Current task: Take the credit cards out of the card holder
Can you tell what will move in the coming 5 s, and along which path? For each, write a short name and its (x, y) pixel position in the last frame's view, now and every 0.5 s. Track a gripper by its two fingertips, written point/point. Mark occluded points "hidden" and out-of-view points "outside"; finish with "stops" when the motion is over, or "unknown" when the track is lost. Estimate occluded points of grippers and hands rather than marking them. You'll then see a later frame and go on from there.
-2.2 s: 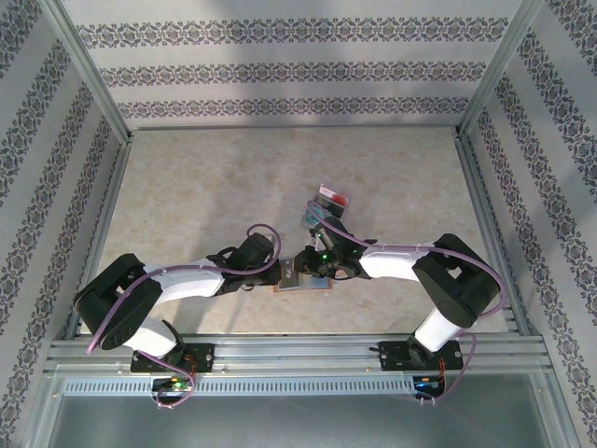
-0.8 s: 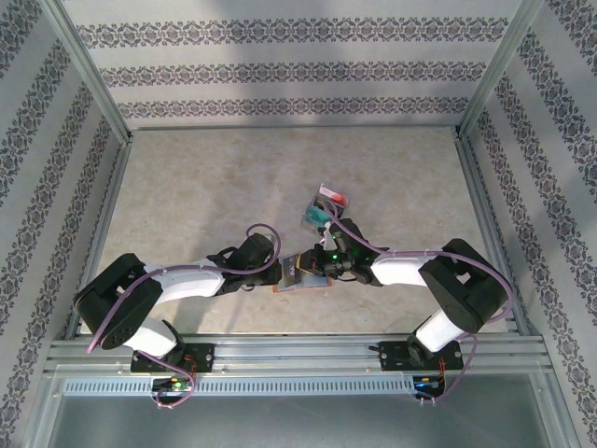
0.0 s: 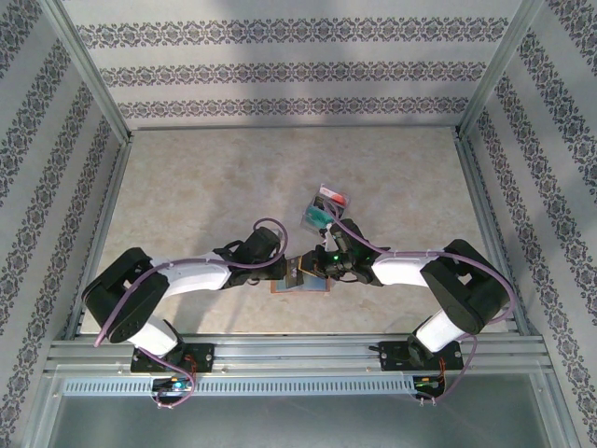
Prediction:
black credit card: (294, 273) (295, 273) (297, 271) (304, 268) (316, 250) (325, 217) (325, 203) stops
robot's left gripper: (283, 267)/(284, 268) (285, 268)/(286, 268) (285, 268)/(286, 268) (285, 268)/(285, 268) (278, 264)/(280, 264) (267, 253)/(282, 253) (243, 247)/(274, 245) (233, 248)/(264, 245) (230, 249)/(261, 244) stops
robot's right gripper: (299, 267)/(301, 268) (298, 267)/(301, 268) (297, 268)/(298, 269) (305, 266)/(305, 266) (318, 251)/(318, 251) (324, 209)/(325, 209) (324, 199)/(324, 199) (327, 201)/(327, 201) (326, 199)/(326, 199) (326, 202)/(328, 199) (328, 200)/(333, 195)

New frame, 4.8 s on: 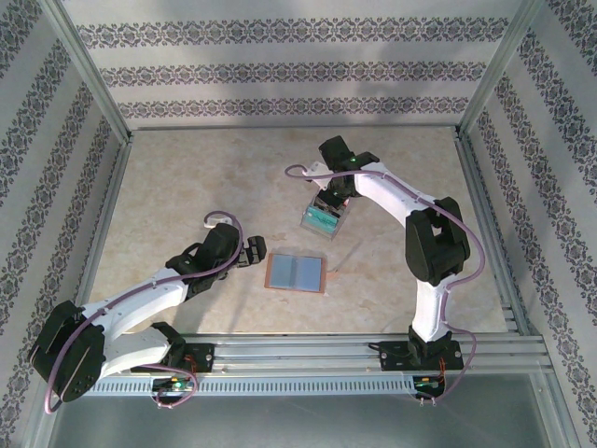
brown card holder with clear sleeves: (296, 273) (296, 273) (296, 273) (296, 273) (296, 273) (295, 273) (301, 274) (308, 274) stops
robot's left gripper: (228, 249)/(259, 244) (220, 248)/(251, 240) (205, 246)/(234, 234) (200, 252)/(228, 238) (200, 256)/(228, 241) (200, 256)/(228, 241) (198, 253)/(225, 239) (196, 254)/(224, 239) (196, 253)/(223, 239) (199, 254)/(226, 241) (204, 254)/(233, 243)
robot's right gripper: (327, 202)/(331, 197) (324, 210)/(335, 205) (285, 265)/(304, 259) (272, 270)/(295, 263) (271, 274)/(294, 266) (275, 274)/(292, 269) (286, 275)/(300, 270) (303, 272)/(318, 267) (318, 267)/(332, 263) (337, 266)/(352, 263) (327, 258)/(342, 256)

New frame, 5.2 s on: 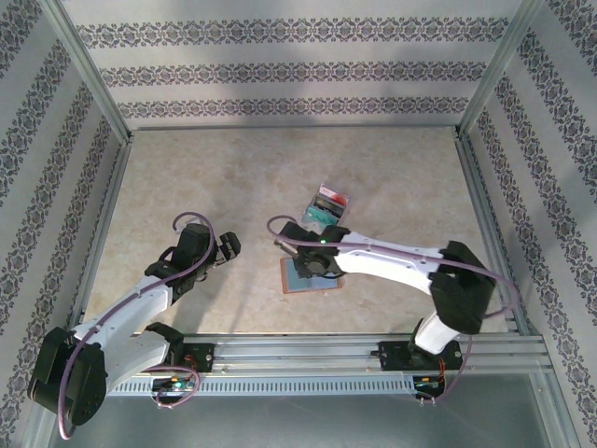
robot's left gripper: (204, 254)/(233, 242) (203, 253)/(231, 240) (203, 253)/(231, 240) (202, 251)/(230, 238) (208, 247)/(235, 237) (238, 253)/(263, 252) (271, 258)/(286, 262) (286, 268)/(293, 270) stops
robot's right gripper: (306, 265)/(320, 262) (287, 280)/(304, 274) (289, 281)/(302, 277) (294, 279)/(299, 278) (303, 269)/(309, 268) (320, 269)/(329, 267) (336, 265)/(346, 264) (327, 259)/(333, 259) (307, 267)/(313, 268) (302, 270)/(310, 271) (302, 273)/(309, 274)

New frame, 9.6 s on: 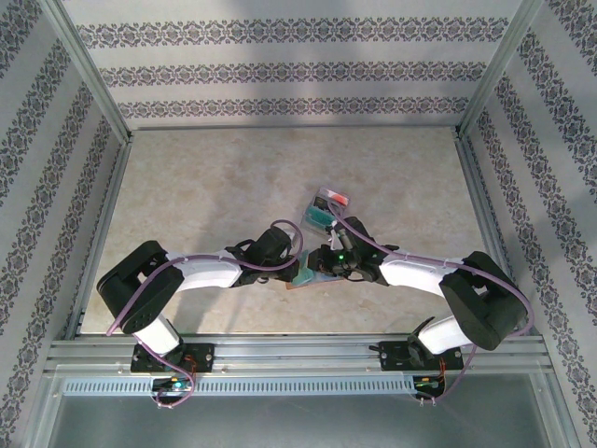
teal credit card: (303, 268) (304, 267) (304, 267) (306, 266) (317, 262) (322, 244) (321, 224) stops
robot's left gripper: (294, 268)/(297, 268) (294, 268)/(295, 268) (293, 268)/(294, 268) (293, 267)/(293, 268) (290, 266)/(291, 266) (280, 261)/(283, 261) (270, 250)/(291, 254) (246, 246)/(278, 247) (237, 249)/(268, 247) stops
robot's right gripper: (307, 264)/(310, 265) (310, 263)/(311, 264) (308, 262)/(311, 264) (310, 263)/(310, 264) (323, 263)/(323, 263) (324, 246)/(325, 246) (322, 218)/(323, 218) (323, 212)/(324, 212) (324, 209)/(324, 209) (323, 214)/(323, 214) (324, 214)/(327, 211)

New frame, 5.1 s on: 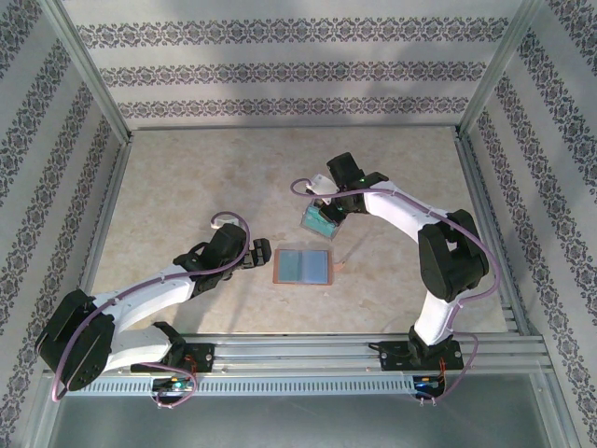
robot's left gripper: (234, 251)/(264, 247) (231, 250)/(262, 245) (209, 256)/(237, 244) (205, 258)/(232, 244) (205, 259)/(232, 245) (206, 260)/(233, 246) (207, 254)/(235, 241) (207, 252)/(235, 240) (213, 244)/(240, 235) (253, 247)/(269, 247) (290, 263)/(295, 264)
robot's right gripper: (325, 214)/(327, 211) (327, 208)/(334, 203) (304, 245)/(317, 241) (283, 269)/(305, 261) (278, 270)/(303, 262) (281, 271)/(300, 265) (287, 270)/(304, 263) (299, 266)/(317, 259) (315, 268)/(331, 263) (321, 268)/(337, 264) (324, 268)/(340, 265)

